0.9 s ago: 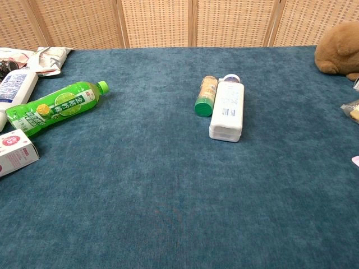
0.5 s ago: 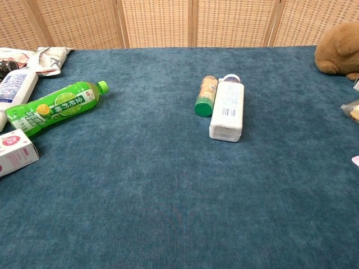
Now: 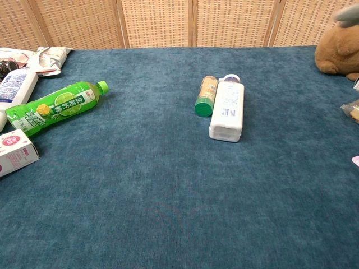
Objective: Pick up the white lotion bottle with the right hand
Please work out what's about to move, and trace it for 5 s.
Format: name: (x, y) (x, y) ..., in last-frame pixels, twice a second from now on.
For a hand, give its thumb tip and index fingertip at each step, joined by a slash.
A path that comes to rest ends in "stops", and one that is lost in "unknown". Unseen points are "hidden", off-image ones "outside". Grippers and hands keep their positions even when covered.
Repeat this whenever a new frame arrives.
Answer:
white lotion bottle: (227, 109) (227, 109) (227, 109) (227, 109) (250, 104) (250, 104) (250, 104) (251, 101) (257, 87) (264, 57) (269, 25)
small jar with green cap: (206, 96) (206, 96) (206, 96) (206, 96) (192, 95) stops
five-fingered robot hand: (358, 84)/(335, 18) (257, 140)/(212, 71) (210, 159)/(167, 100) (213, 179)/(173, 128) (266, 167)/(232, 119) (248, 122)/(227, 75) (234, 107)/(225, 66) (243, 107)/(238, 69) (253, 98)/(251, 62) (262, 72)/(265, 35) (267, 41)/(275, 0)

